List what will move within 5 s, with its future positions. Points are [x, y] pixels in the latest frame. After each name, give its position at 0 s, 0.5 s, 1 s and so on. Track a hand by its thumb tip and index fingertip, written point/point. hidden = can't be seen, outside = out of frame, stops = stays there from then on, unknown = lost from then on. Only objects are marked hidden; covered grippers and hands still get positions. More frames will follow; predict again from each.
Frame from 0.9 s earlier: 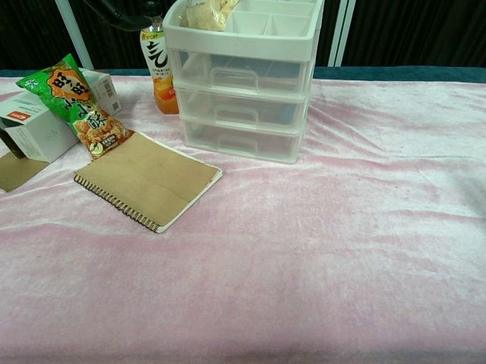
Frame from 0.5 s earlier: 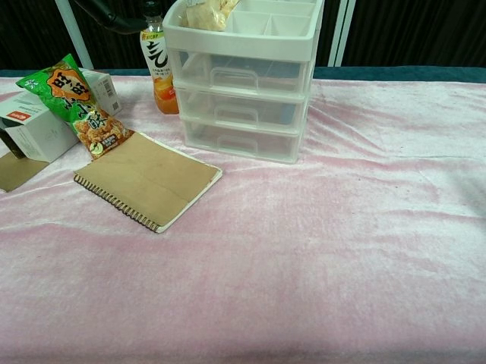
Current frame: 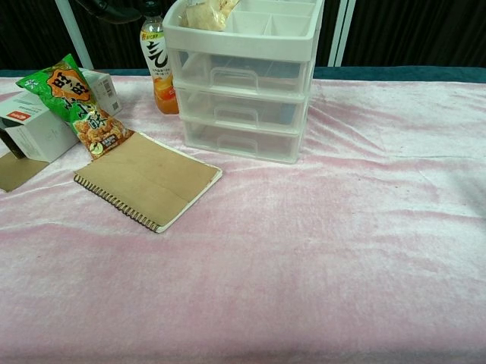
black robot hand: [141, 14]/[149, 0] [139, 47]/[150, 33] [155, 113]/[184, 74] [193, 112]/[217, 82] [211, 106]/[229, 81] [224, 109]/[241, 85] [234, 108]/[250, 85] [242, 109]/[257, 86] [248, 113]/[261, 90] [247, 118]/[262, 94] [245, 123]/[264, 96]

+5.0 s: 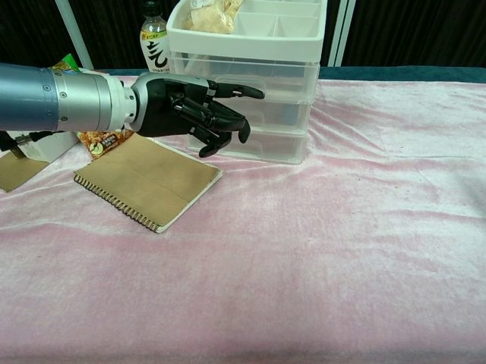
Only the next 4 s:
clear plastic drawer: [245, 71] [246, 77] [246, 86] [243, 93] stops
black robot hand: [245, 123]/[264, 96] [241, 132]/[264, 102] [238, 146]/[265, 115] [231, 156]/[264, 124] [221, 160]/[257, 130] [211, 165]/[255, 128] [176, 143]/[228, 93] [30, 118]/[88, 32] outside

